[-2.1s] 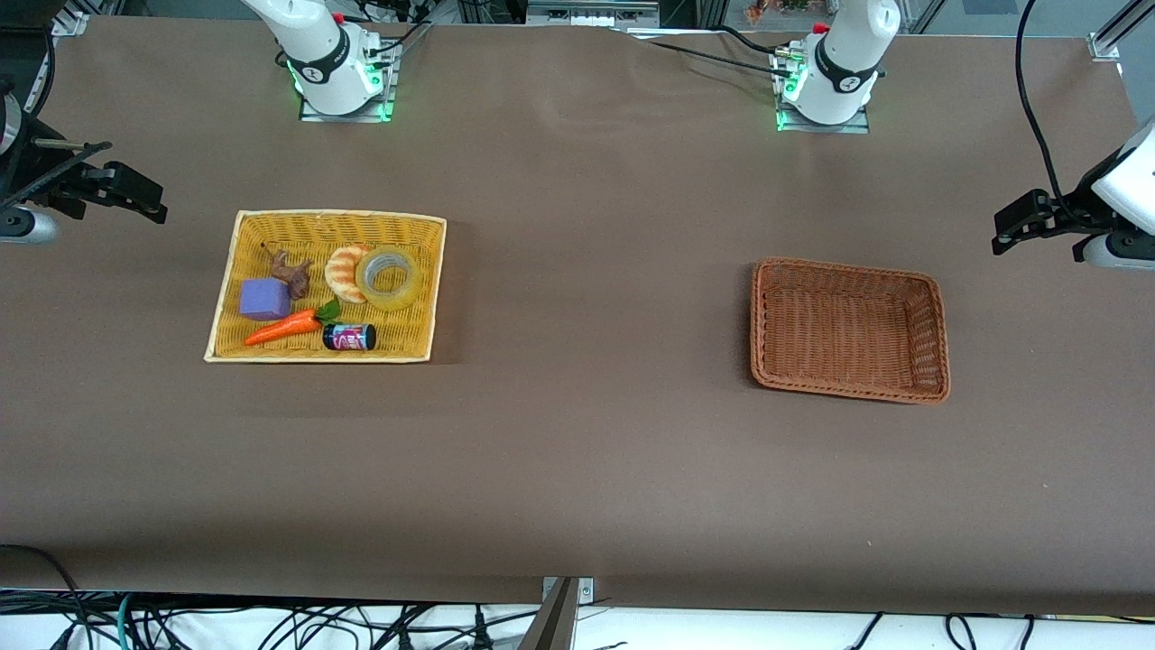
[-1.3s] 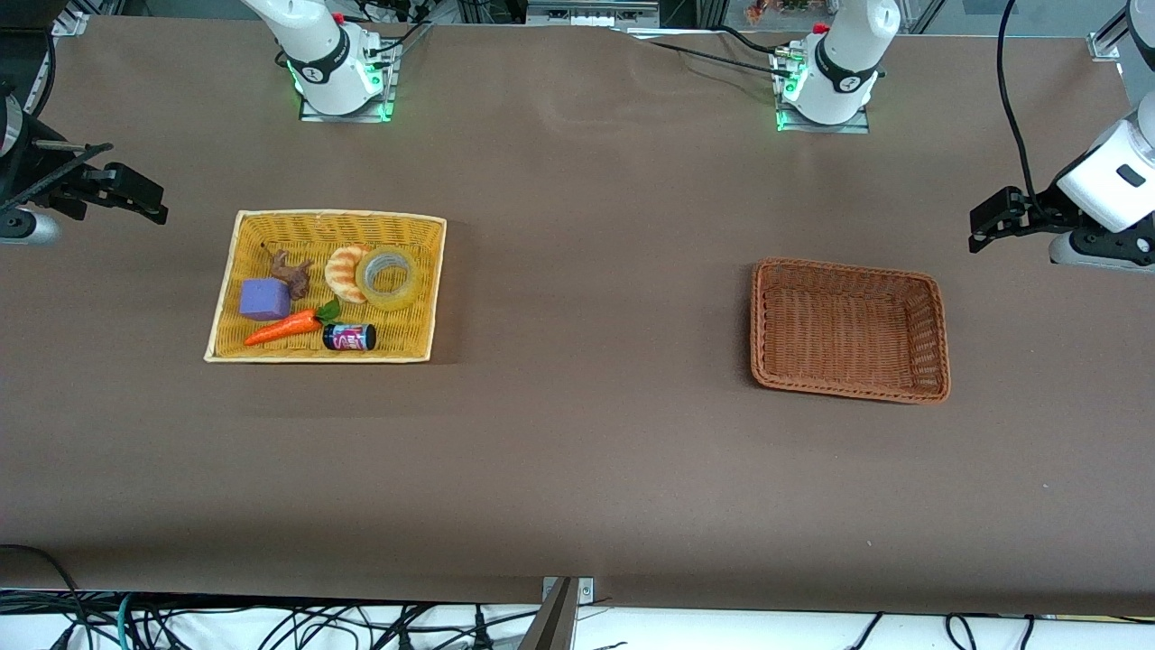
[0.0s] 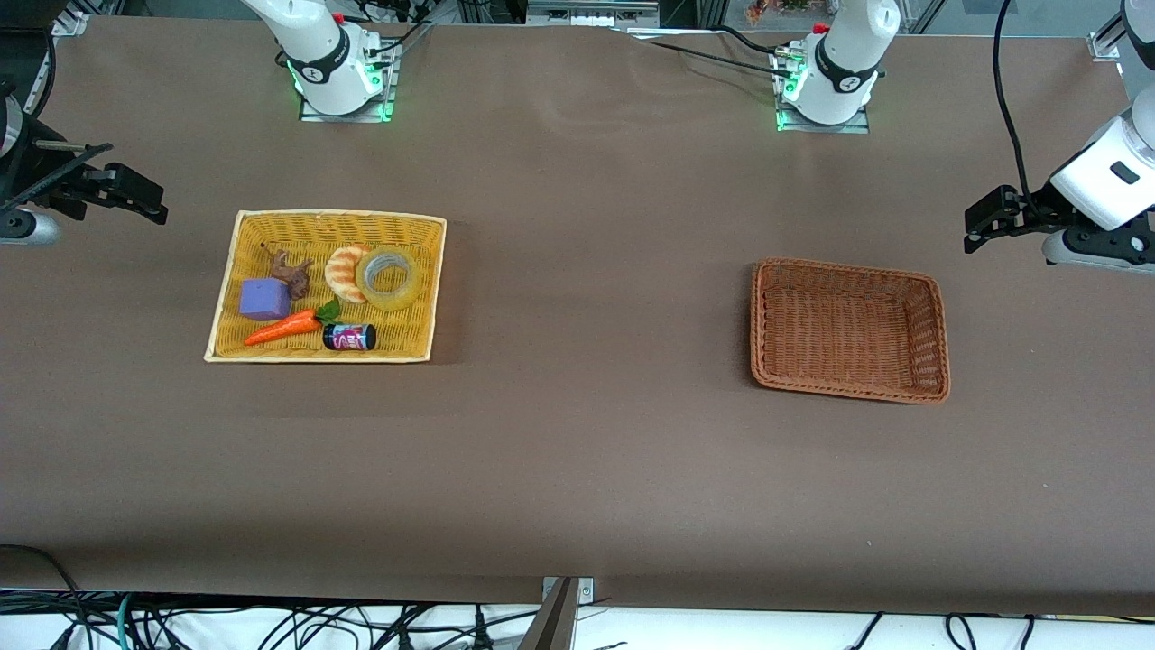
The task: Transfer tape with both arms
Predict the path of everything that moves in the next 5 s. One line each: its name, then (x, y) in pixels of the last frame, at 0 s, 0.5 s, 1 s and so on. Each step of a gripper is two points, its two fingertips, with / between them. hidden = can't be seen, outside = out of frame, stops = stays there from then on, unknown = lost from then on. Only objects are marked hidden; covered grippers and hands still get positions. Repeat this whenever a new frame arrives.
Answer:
robot's right gripper: (86, 213)/(161, 217) (86, 213)/(161, 217) (87, 213)/(161, 218) (130, 241)/(198, 244) (245, 273)/(302, 275) (306, 270)/(357, 273) (321, 270)/(369, 273) (331, 281)/(377, 283) (337, 283)/(382, 285) (345, 279)/(390, 281) (349, 275)/(389, 277)

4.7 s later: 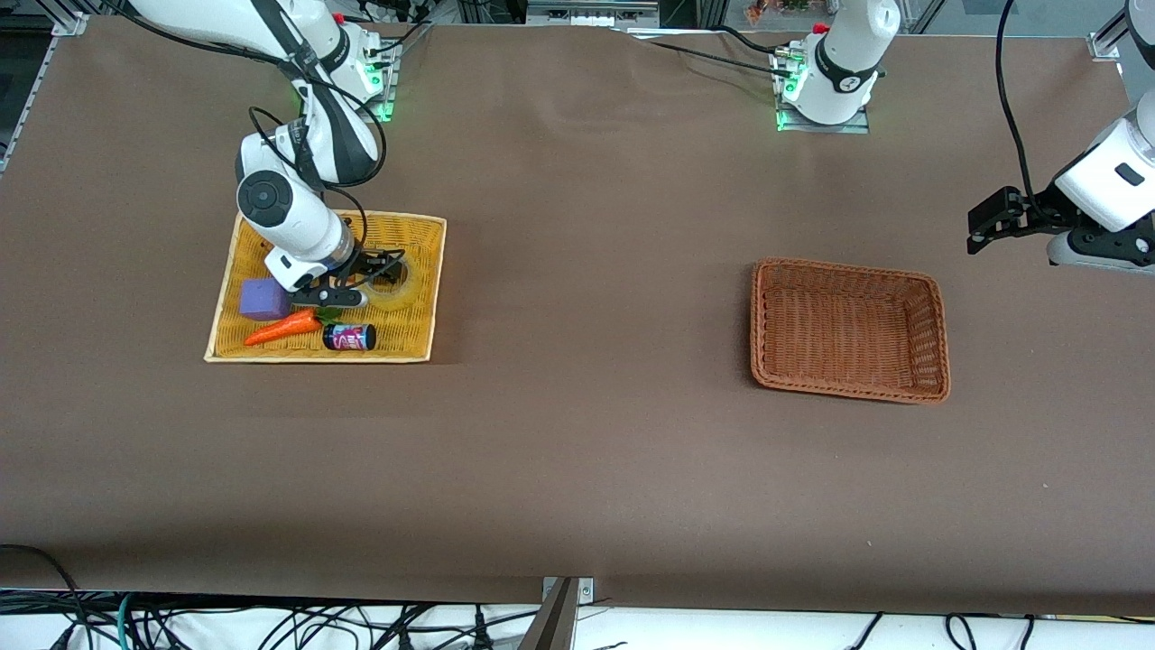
yellow tape roll: (388, 276) (394, 279) (400, 282) (412, 285) (506, 288) (599, 291) stops
robot's left gripper: (973, 248)/(1047, 258) (973, 247)/(1047, 258) (973, 247)/(1047, 258) (973, 247)/(1047, 258) (973, 247)/(1047, 258) (973, 247)/(1047, 258) (972, 247)/(1046, 258) (953, 251)/(1026, 263) (868, 257)/(929, 275) (723, 286)/(776, 301) (601, 281)/(648, 293)
robot's right gripper: (345, 277)/(391, 279) (361, 275)/(388, 276) (371, 278)/(382, 278) (370, 280)/(382, 281) (524, 274)/(536, 277) (566, 280)/(577, 284) (573, 282)/(585, 286) (543, 297)/(587, 310) (355, 334)/(416, 336) (155, 314)/(224, 312) (61, 236)/(136, 224)

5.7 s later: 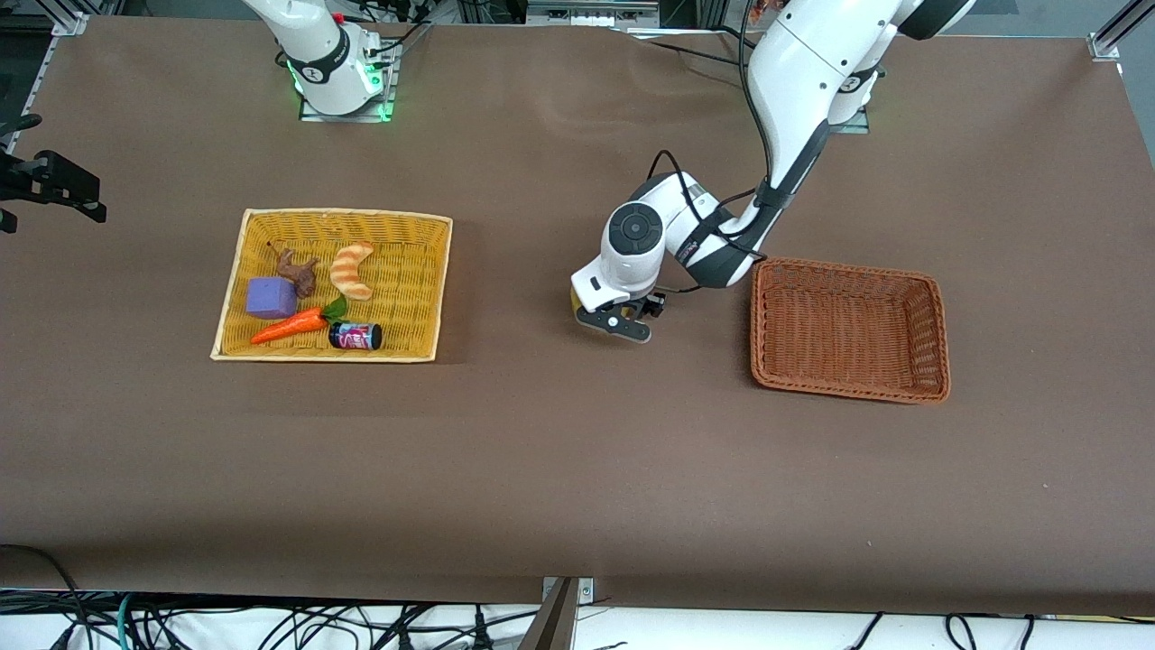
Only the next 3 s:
yellow tape roll: (601, 296) (603, 296) (709, 294) (795, 316) (839, 329) stops
robot's left gripper: (603, 299)/(640, 310) (621, 303)/(631, 306) (730, 297)/(742, 299) (862, 321)/(875, 324) (856, 334)/(869, 338) (864, 326)/(918, 342) (976, 280)/(1054, 291)
robot's right gripper: (18, 225)/(101, 217) (27, 234)/(108, 224) (31, 240)/(111, 231) stops

